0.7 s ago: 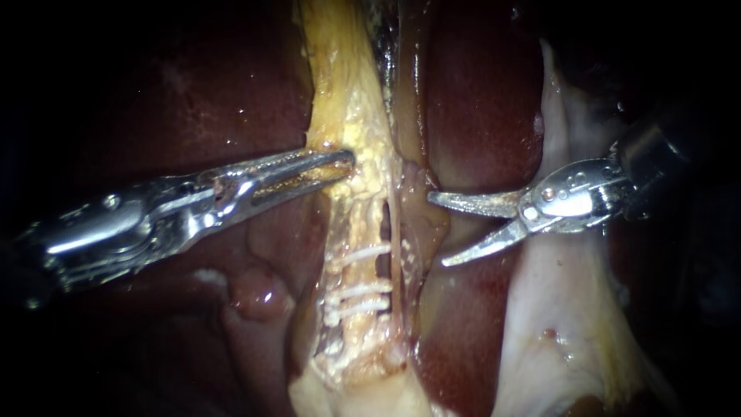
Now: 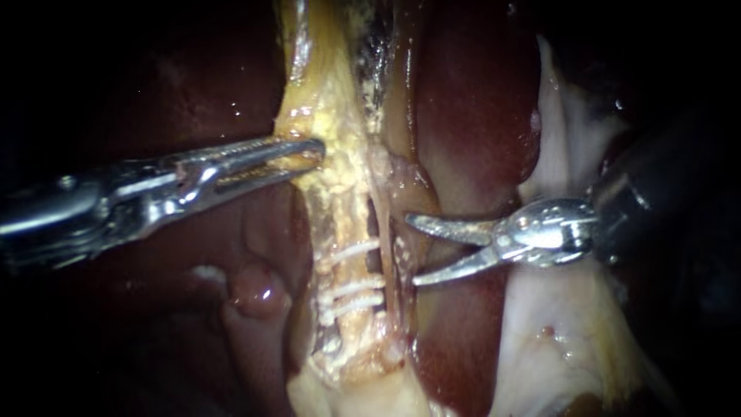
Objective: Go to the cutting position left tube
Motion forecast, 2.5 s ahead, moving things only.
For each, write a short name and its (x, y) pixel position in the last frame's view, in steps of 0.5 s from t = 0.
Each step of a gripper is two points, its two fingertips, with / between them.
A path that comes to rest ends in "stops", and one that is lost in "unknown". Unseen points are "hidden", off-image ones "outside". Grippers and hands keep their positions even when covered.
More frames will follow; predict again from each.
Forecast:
yellowish tissue tube with white clips: (342, 235) (324, 232) (324, 232) (322, 234) stops
left gripper: (323, 145)/(321, 160) (292, 132)/(289, 149) (292, 134)/(289, 151) (292, 134)/(289, 152) (289, 132)/(287, 149) (298, 133)/(295, 150)
right gripper: (406, 218)/(415, 281) (362, 249)/(368, 305) (353, 251)/(352, 299) (343, 261)/(329, 305) (338, 275)/(315, 327) (328, 279)/(299, 326)

